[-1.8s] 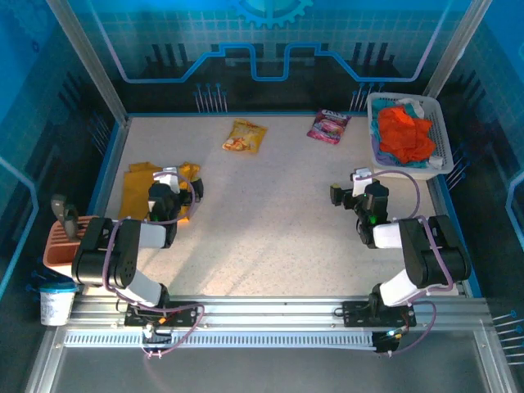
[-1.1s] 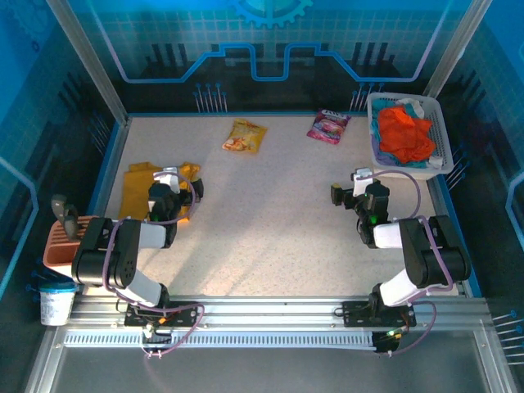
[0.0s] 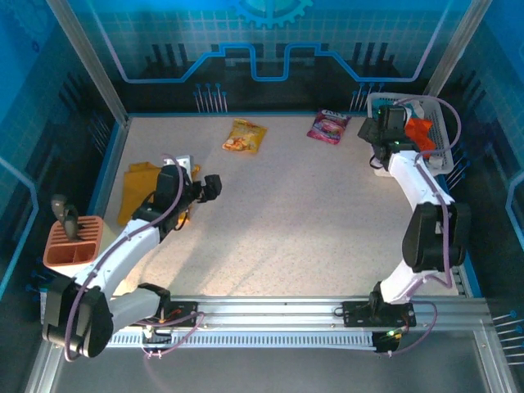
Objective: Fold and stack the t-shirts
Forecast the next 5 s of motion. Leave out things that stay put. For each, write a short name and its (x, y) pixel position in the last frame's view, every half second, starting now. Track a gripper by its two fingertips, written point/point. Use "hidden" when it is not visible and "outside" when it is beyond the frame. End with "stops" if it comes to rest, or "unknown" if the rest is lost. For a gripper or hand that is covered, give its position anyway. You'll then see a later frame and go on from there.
orange t-shirt: (404, 134) (404, 134) (404, 133) (384, 143) (365, 152) (345, 177) (340, 183) (340, 183) (340, 183) (345, 179) (355, 173)
robot's left gripper: (187, 182)/(215, 179) (191, 191)/(218, 188) (193, 196)/(219, 193) (196, 196)/(221, 192) (196, 194)/(220, 187) (201, 203)/(225, 197) (249, 224)/(268, 224) (293, 232)/(313, 238) (287, 232)/(304, 236) (292, 226)/(293, 226) (315, 220)/(315, 220)
robot's right gripper: (370, 128)/(395, 140) (387, 135)/(400, 149) (391, 140)/(392, 140) (392, 118)/(392, 119) (320, 148)/(320, 148) (274, 206)/(293, 201) (312, 192)/(338, 196) (347, 206)/(368, 219) (346, 216)/(356, 222) (352, 195)/(352, 196) (365, 159)/(366, 159)

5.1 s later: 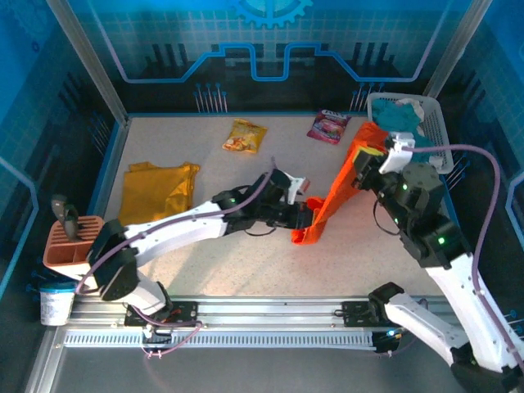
orange t-shirt: (357, 172) (284, 195) (262, 203) (262, 203) (263, 203) (266, 198) (275, 185) (271, 188) (269, 189) (271, 187) (271, 186)
robot's left gripper: (313, 219)/(313, 219) (242, 197)/(243, 196) (209, 210)/(220, 198) (219, 246)/(232, 236) (216, 265)/(231, 255) (218, 263)/(233, 253) (220, 254)/(236, 246) (225, 261)/(242, 256) (238, 261)/(253, 261) (244, 244)/(244, 244) (225, 220)/(226, 220)
robot's right gripper: (359, 149)/(360, 149) (274, 117)/(274, 117) (244, 149)/(271, 144) (324, 183)/(347, 187) (334, 193)/(348, 198) (337, 189)/(338, 189) (328, 111)/(328, 111) (313, 134)/(334, 141) (324, 175)/(346, 184) (332, 200)/(355, 207) (323, 192)/(339, 198)

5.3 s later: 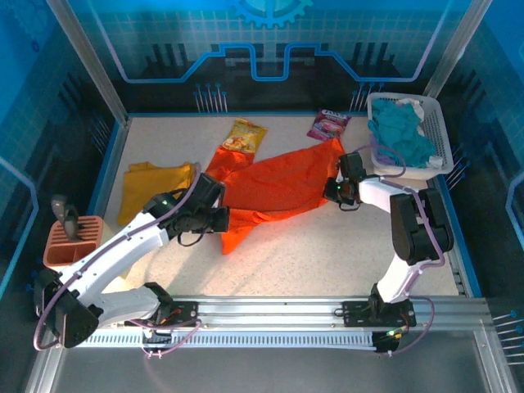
orange t-shirt: (269, 186) (272, 190) (276, 191) (277, 191) (277, 191) (278, 191) (279, 189) (278, 199) (276, 211) (278, 199) (288, 152)
robot's left gripper: (224, 223)/(224, 223) (214, 218)/(215, 218) (206, 207)/(222, 206) (223, 243)/(240, 242) (230, 251)/(244, 248) (237, 247)/(238, 246) (237, 233)/(238, 233) (222, 237)/(223, 237) (213, 257)/(213, 257) (212, 208)/(212, 207) (220, 66)/(221, 66)
robot's right gripper: (328, 194)/(328, 194) (339, 177)/(339, 177) (319, 166)/(339, 173) (325, 184)/(350, 192) (346, 201)/(365, 211) (354, 201)/(367, 210) (361, 196)/(361, 196) (375, 199)/(375, 200) (381, 224)/(381, 224) (377, 188)/(377, 188) (372, 91)/(372, 91)

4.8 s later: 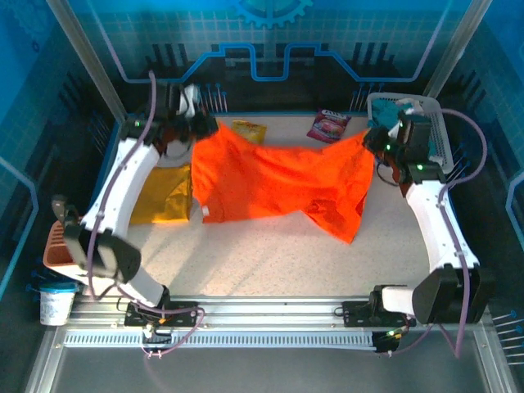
orange t-shirt: (282, 179) (296, 113) (293, 150) (288, 206) (296, 235) (295, 241) (289, 232) (282, 224) (282, 226) (282, 231) (282, 234)
robot's left gripper: (217, 128)/(217, 128) (218, 43)/(218, 43) (217, 107)/(217, 107) (212, 217)/(213, 217) (187, 224)/(188, 224) (184, 176)/(184, 177) (213, 143)/(214, 142) (226, 150)/(226, 150) (225, 160)/(225, 160) (220, 190)/(220, 190) (217, 209)/(218, 209)
robot's right gripper: (368, 135)/(369, 135) (387, 55)/(388, 55) (388, 117)/(388, 117) (383, 190)/(383, 190) (428, 212)/(428, 212) (448, 196)/(449, 196) (381, 176)/(381, 176) (362, 176)/(362, 176) (362, 182)/(362, 182) (364, 205)/(364, 205) (363, 220)/(363, 220)

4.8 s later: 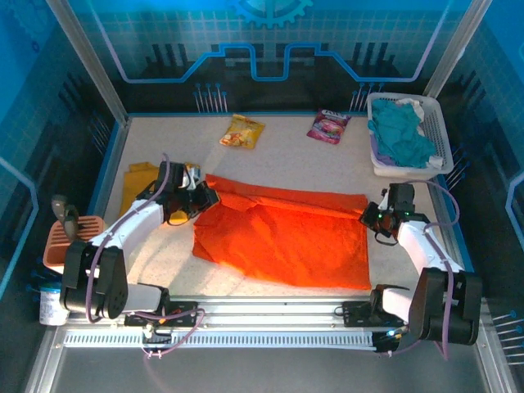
orange t-shirt: (282, 233) (282, 234) (282, 235) (282, 235) (285, 225) (289, 207) (289, 209) (289, 210) (289, 210) (290, 210) (295, 207)
robot's left gripper: (218, 200)/(219, 200) (215, 219)/(216, 218) (200, 214)/(213, 207) (227, 192)/(237, 187) (234, 192)/(242, 187) (235, 183)/(247, 175) (210, 204)/(223, 197) (205, 242)/(215, 235) (208, 241)/(210, 240) (211, 229)/(212, 229) (224, 201)/(224, 200)
robot's right gripper: (364, 217)/(364, 217) (361, 224)/(362, 225) (358, 213)/(376, 225) (340, 200)/(357, 208) (332, 188)/(347, 195) (328, 172)/(345, 179) (321, 178)/(345, 184) (322, 208)/(347, 212) (325, 216)/(349, 221) (323, 224)/(345, 229) (323, 222)/(345, 227)

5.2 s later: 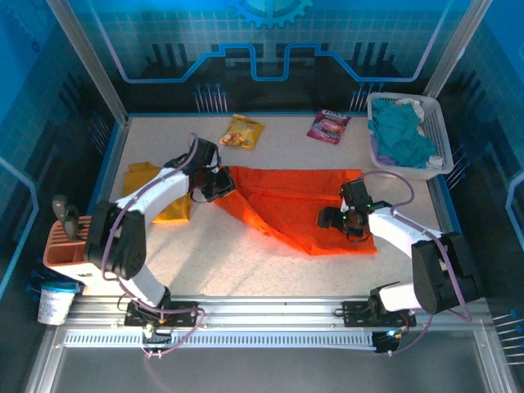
orange t-shirt: (299, 205) (300, 203) (300, 202) (300, 202) (300, 202) (297, 203) (287, 208) (279, 214) stops
robot's left gripper: (233, 190)/(234, 190) (246, 174)/(251, 171) (233, 195)/(243, 189) (233, 209)/(244, 202) (238, 203)/(241, 201) (234, 200)/(235, 200) (216, 236)/(216, 235) (199, 274)/(210, 265) (205, 271)/(213, 264) (210, 265)/(216, 259) (213, 262)/(214, 262)
robot's right gripper: (323, 222)/(345, 227) (322, 222)/(344, 228) (320, 221)/(342, 227) (320, 220)/(342, 226) (320, 220)/(342, 226) (321, 220)/(342, 226) (325, 218)/(347, 224) (346, 224)/(369, 236) (357, 245)/(374, 258) (357, 253)/(365, 261) (360, 248)/(360, 249)

